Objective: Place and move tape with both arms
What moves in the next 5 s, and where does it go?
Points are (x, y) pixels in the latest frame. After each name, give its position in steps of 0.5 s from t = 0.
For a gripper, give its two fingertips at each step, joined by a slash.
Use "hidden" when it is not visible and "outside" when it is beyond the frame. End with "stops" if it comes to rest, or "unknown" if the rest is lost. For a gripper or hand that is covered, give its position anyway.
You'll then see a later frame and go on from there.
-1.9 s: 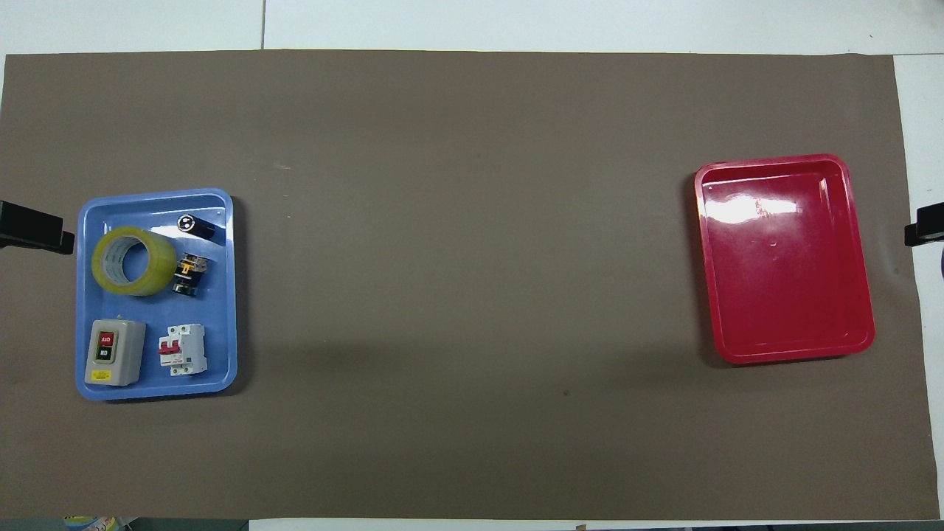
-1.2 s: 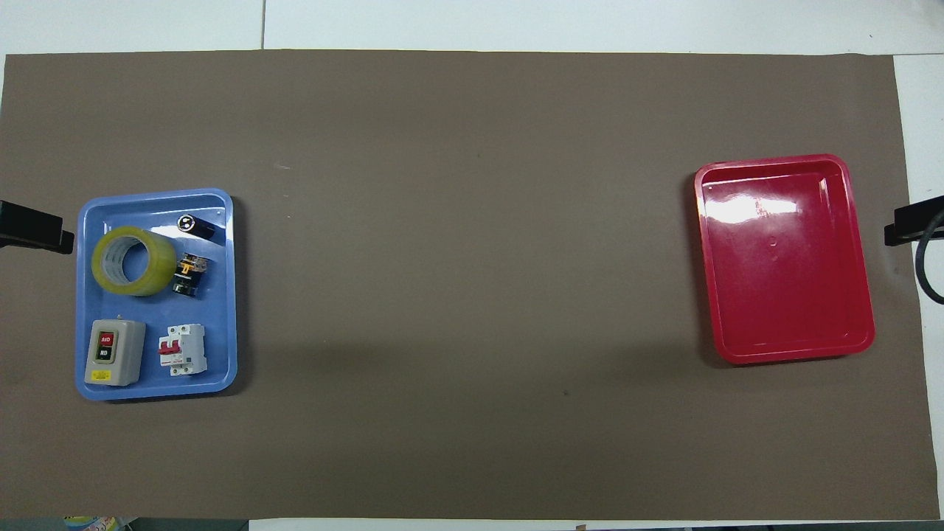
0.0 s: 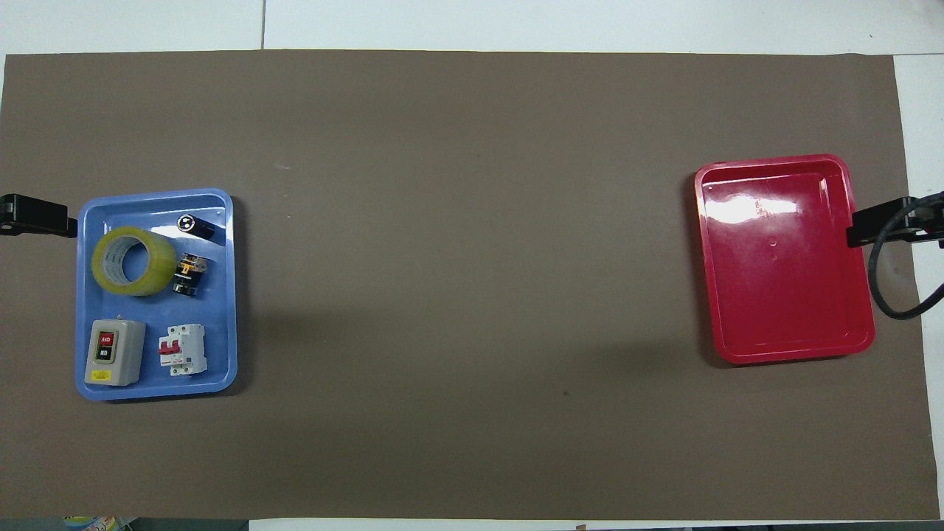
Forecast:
yellow tape roll: (134, 261) (134, 261) (134, 261) (134, 261) (134, 267) (125, 253) (268, 249) (425, 262) (479, 276) stops
robot's left gripper: (65, 227)/outside (79, 238)/(16, 248) (115, 252)/(61, 262) (128, 262)/(81, 271) (118, 272)/(106, 274) (56, 255)/(42, 258) (253, 248)/(240, 250) (414, 265)/(402, 268) (462, 279)/(449, 281) (415, 252)/(360, 265) (253, 246)/(189, 255)
robot's right gripper: (943, 236)/(855, 236) (910, 224)/(823, 229) (902, 220)/(815, 226) (901, 220)/(814, 227) (901, 218)/(814, 224) (901, 218)/(815, 224) (900, 217)/(813, 224) (900, 217)/(813, 224) (890, 213)/(805, 220) (843, 215)/(762, 224) (615, 237)/(548, 239)

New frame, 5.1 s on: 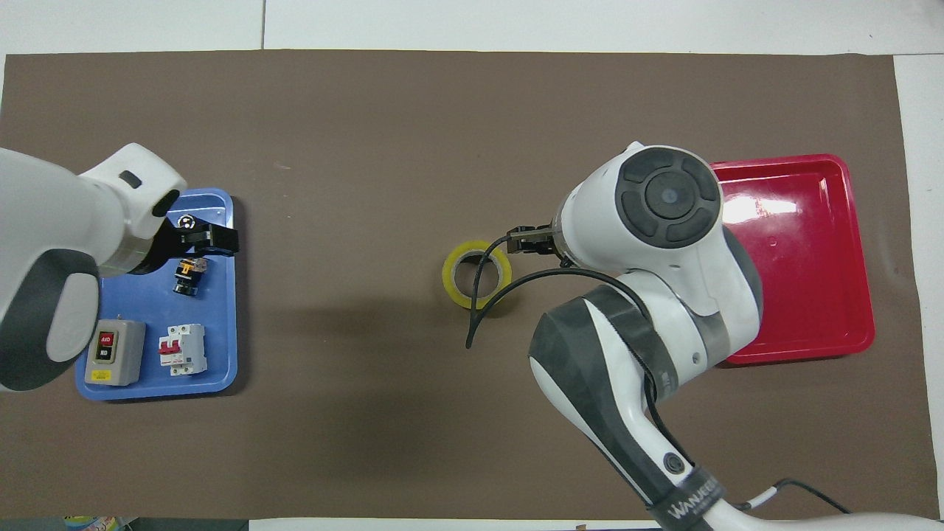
yellow tape roll: (476, 274) (476, 274) (476, 274) (484, 271) (578, 226) (755, 220) (794, 255) (782, 258) stops
robot's left gripper: (230, 246)/(164, 255) (92, 229)/(14, 241) (67, 236)/outside (77, 241)/outside stops
robot's right gripper: (597, 241)/(533, 244) (549, 270)/(493, 274) (533, 268)/(484, 274) (513, 269)/(501, 271) (626, 215)/(612, 218) (806, 206)/(793, 210) (834, 244)/(822, 247) (818, 250)/(806, 252) (821, 248)/(800, 252) (894, 222)/(831, 226) outside/(926, 247)

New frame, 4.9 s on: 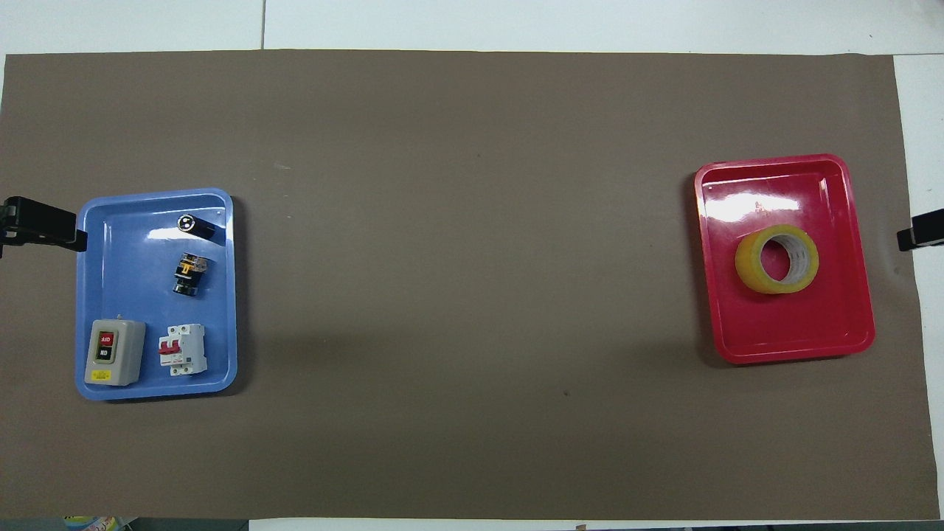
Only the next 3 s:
robot's right gripper: outside/(909, 241) outside outside/(927, 248) outside/(932, 233) outside/(933, 232) outside/(918, 238) outside/(900, 239)

